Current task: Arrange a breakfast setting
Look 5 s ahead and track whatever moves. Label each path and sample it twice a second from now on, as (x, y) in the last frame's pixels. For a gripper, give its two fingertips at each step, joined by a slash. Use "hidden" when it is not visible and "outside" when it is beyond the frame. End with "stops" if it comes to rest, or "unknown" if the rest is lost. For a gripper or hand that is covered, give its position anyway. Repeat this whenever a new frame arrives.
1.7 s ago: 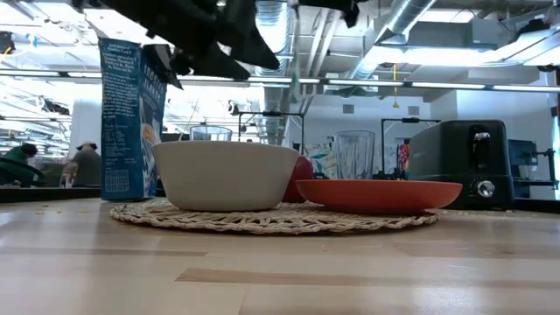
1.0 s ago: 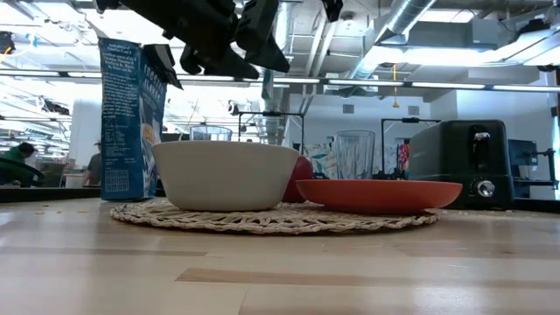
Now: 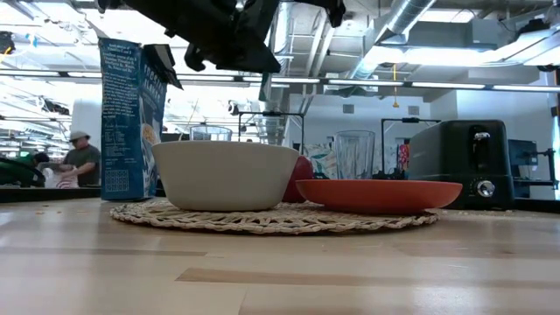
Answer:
spoon with teal and white handle: (277, 37) hidden hidden (296, 2) (296, 7) (298, 37) (302, 64) (299, 62) stops
robot's left gripper: (274, 70)/(278, 69) (293, 36)/(294, 33) outside outside (315, 5)/outside (292, 84)/(294, 68) (263, 39)/(276, 21) (275, 17)/outside (279, 23)/(294, 10) (293, 22)/(300, 14) (297, 18)/(297, 18)
robot's right gripper: outside (337, 11)/(326, 29) outside outside outside (289, 11)/(285, 18) (289, 61)/(290, 65) (287, 58)/(288, 62) stops

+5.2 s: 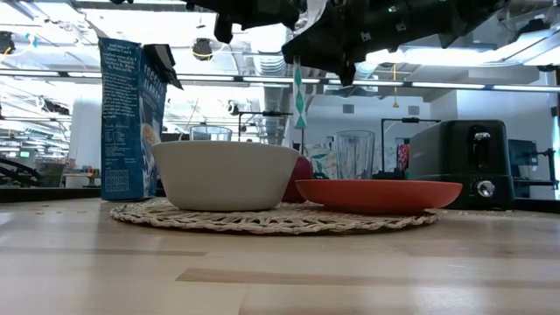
spoon with teal and white handle: (297, 60) (215, 21) (101, 89) (118, 121) (135, 153) (152, 186) (157, 182) (159, 184) (161, 186) (157, 195) (155, 200)
robot's left gripper: (297, 18)/(297, 18) outside (153, 73)/(153, 73) (157, 136)/(157, 136) (172, 161)/(172, 161) (181, 178)/(181, 178) (186, 175)/(187, 175) (185, 177)/(185, 177) (180, 181)/(180, 181) (178, 199)/(180, 198) (173, 196)/(180, 192)
robot's right gripper: (284, 50)/(286, 59) outside/(325, 10) (329, 33)/(321, 53) (320, 56)/(313, 73) stops

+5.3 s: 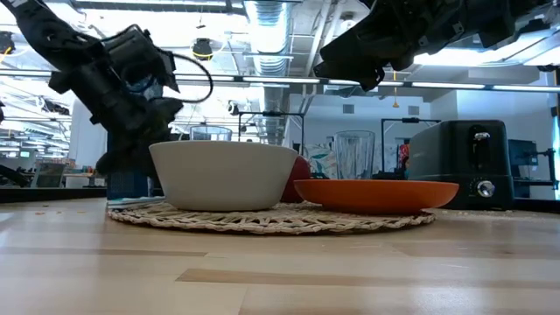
robot's left gripper: (169, 184)/(177, 178) (169, 124)/(171, 112) (170, 24)/(169, 23) (163, 18)/(163, 18) (149, 36)/(149, 36) (138, 39)/(138, 39) (137, 70)/(137, 70) stops
robot's right gripper: (321, 57)/(314, 75) (320, 58)/(314, 76) (321, 26)/(315, 47) (372, 34)/(370, 38) (403, 49)/(401, 52) (423, 65)/(421, 68) (431, 86)/(429, 89) (432, 95)/(430, 98) (433, 105)/(431, 107) stops

